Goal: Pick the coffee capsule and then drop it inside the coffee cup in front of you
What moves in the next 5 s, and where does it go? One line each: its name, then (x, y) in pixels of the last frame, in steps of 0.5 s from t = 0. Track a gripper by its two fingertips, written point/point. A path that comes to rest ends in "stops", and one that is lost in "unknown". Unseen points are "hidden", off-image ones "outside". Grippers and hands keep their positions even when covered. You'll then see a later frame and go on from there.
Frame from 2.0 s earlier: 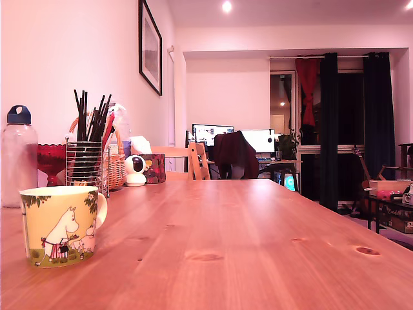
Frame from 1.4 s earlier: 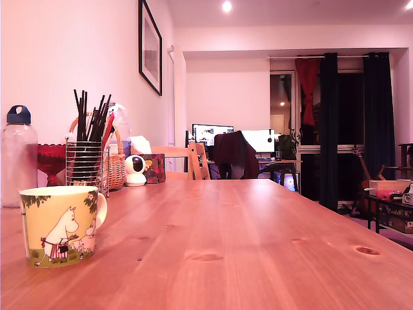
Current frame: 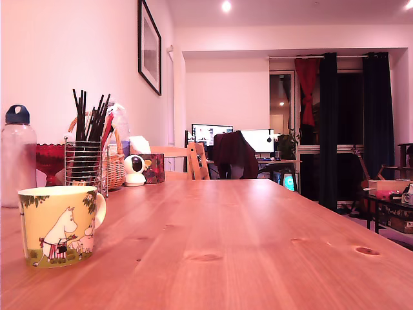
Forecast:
gripper: outside outside outside outside/(16, 202) (5, 213)/(36, 210) (24, 223)/(53, 221) (31, 225)/(59, 223) (34, 225)/(61, 222) (42, 225)/(54, 224) (50, 226)/(61, 224) (44, 197)/(55, 194)

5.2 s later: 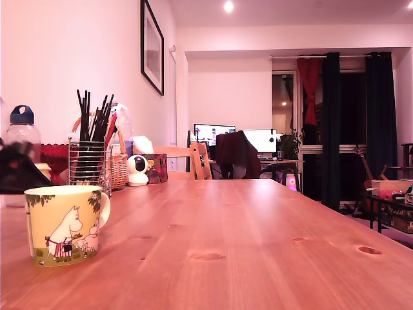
cream-yellow coffee capsule: (38, 180) (30, 145) (35, 128) (48, 141) (55, 149) (50, 157) (58, 150) (57, 167) (54, 172) (54, 172) hidden
gripper: (40, 192)/(50, 190) (32, 160)/(42, 157) (41, 134)/(51, 130) (55, 158)/(65, 153) (61, 161)/(71, 155) (57, 168)/(69, 162) (58, 153)/(71, 149) (51, 189)/(64, 187) (48, 190)/(62, 188) (49, 189)/(64, 186) (39, 191)/(79, 182)

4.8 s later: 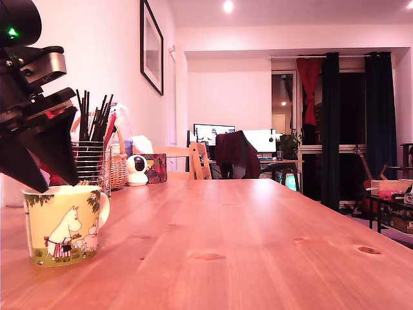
gripper: (42, 190)/(74, 184) (43, 189)/(75, 181) (53, 132)/(59, 130) (38, 113)/(38, 113) (25, 117)/(25, 117) (6, 75)/(7, 75) outside outside outside outside outside

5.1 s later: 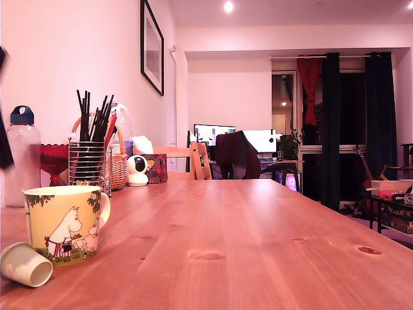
pale green coffee capsule: (26, 265) (26, 265) (26, 265) (26, 265) (26, 265) (26, 265) (26, 265) (26, 265) (25, 264) (25, 263) (39, 217)
gripper: outside/(3, 167) outside/(45, 186) (3, 199)/(53, 198) outside/(42, 235) outside/(45, 247) (6, 240)/(50, 248) (9, 270)/(52, 279) (14, 268)/(56, 277) (22, 268)/(46, 275) (25, 265)/(47, 271) (35, 252)/(55, 253)

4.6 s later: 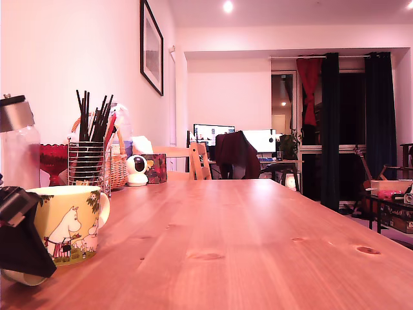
pale green coffee capsule: (25, 263) (42, 206) (51, 157) (24, 143) (26, 153) (36, 169) (46, 185) (46, 185) (46, 185) hidden hidden
gripper: (24, 266)/(46, 271) (49, 229)/(68, 228) (58, 150)/(76, 142) (14, 145)/(40, 140) (19, 153)/(46, 148) (45, 173)/(71, 168) (44, 192)/(70, 188) (44, 192)/(69, 188) (42, 187)/(75, 183) (38, 181)/(89, 173) (35, 147)/(68, 140)

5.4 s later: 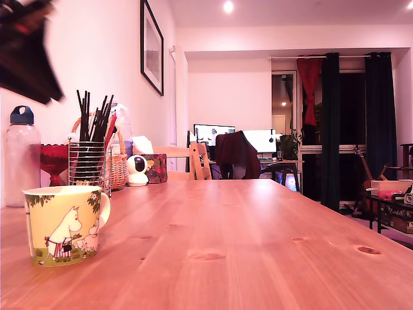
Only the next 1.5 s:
gripper: (43, 100)/(53, 97) (4, 114)/(4, 114) outside outside

